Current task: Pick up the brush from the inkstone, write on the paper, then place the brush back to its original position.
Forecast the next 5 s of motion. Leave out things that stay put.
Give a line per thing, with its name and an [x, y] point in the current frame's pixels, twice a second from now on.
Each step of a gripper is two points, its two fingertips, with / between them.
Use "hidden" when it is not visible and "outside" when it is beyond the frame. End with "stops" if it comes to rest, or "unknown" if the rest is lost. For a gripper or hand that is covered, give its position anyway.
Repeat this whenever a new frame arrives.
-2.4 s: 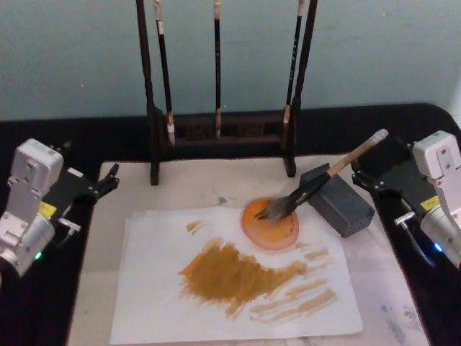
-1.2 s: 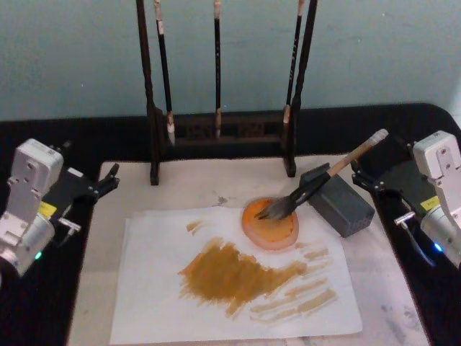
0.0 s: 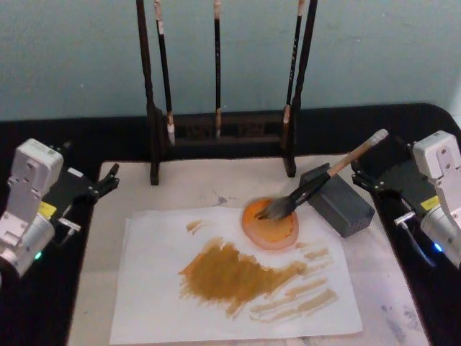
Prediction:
robot's right gripper: [353, 160]/[395, 137] [353, 156]/[395, 138] [360, 137]/[392, 146] [354, 135]/[378, 157] [341, 143]/[366, 167] [342, 145]/[368, 168] [342, 147]/[368, 170] [343, 146]/[370, 170] [344, 146]/[370, 169] [349, 146]/[376, 168] [344, 137]/[369, 161]

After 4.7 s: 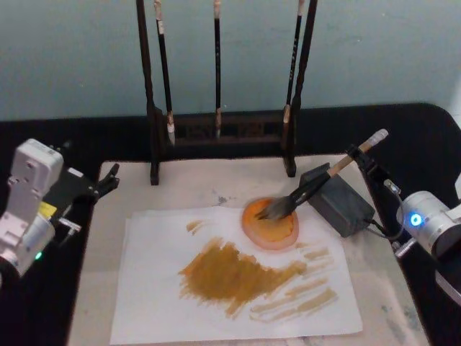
large calligraphy brush: [321, 180] [321, 180] [321, 180] [321, 180] [321, 179] [320, 179] [320, 178] [316, 155] [293, 146] [265, 140] [233, 142]
robot's right gripper: [349, 143]/[375, 166] [341, 135]/[365, 159] [340, 137]/[363, 162] [341, 138]/[362, 160] [347, 143]/[357, 155] [351, 148]/[355, 152] [350, 145]/[354, 149] [344, 118]/[349, 121] [313, 105]/[319, 106] [272, 93]/[279, 91] [231, 101]/[238, 98]

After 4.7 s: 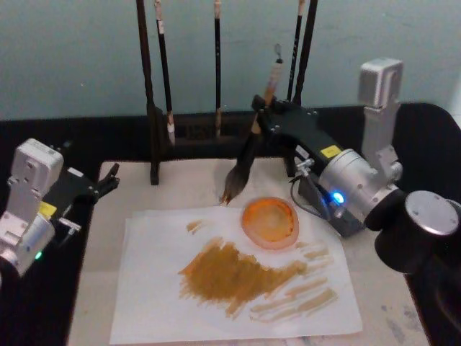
large calligraphy brush: [252, 138] [220, 146] [209, 161] [212, 168] [218, 173] [228, 166] [240, 155] [251, 145] [277, 155] [302, 165] [315, 172]
robot's right gripper: [257, 95]/[264, 92] [218, 107]/[225, 103] [203, 125]/[210, 120] [201, 135]/[208, 130] [209, 140]/[216, 135] [218, 142]/[225, 136] [222, 141]/[229, 135] [253, 102]/[261, 97] [334, 96]/[340, 97] [348, 129]/[353, 133] [344, 138]/[348, 142]

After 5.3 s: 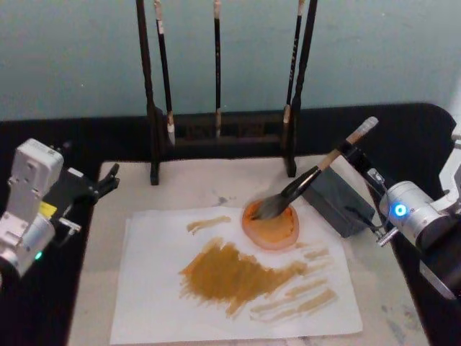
large calligraphy brush: [313, 174] [310, 175] [310, 178] [311, 179] [312, 182] stops
robot's right gripper: [341, 139]/[345, 143] [337, 143]/[341, 147] [340, 146]/[344, 150] [339, 146]/[344, 151] [332, 139]/[348, 155] [329, 135]/[352, 159] [331, 140]/[353, 164] [340, 143]/[362, 167] [354, 151]/[379, 175] [349, 156]/[390, 163] [328, 166]/[375, 158]

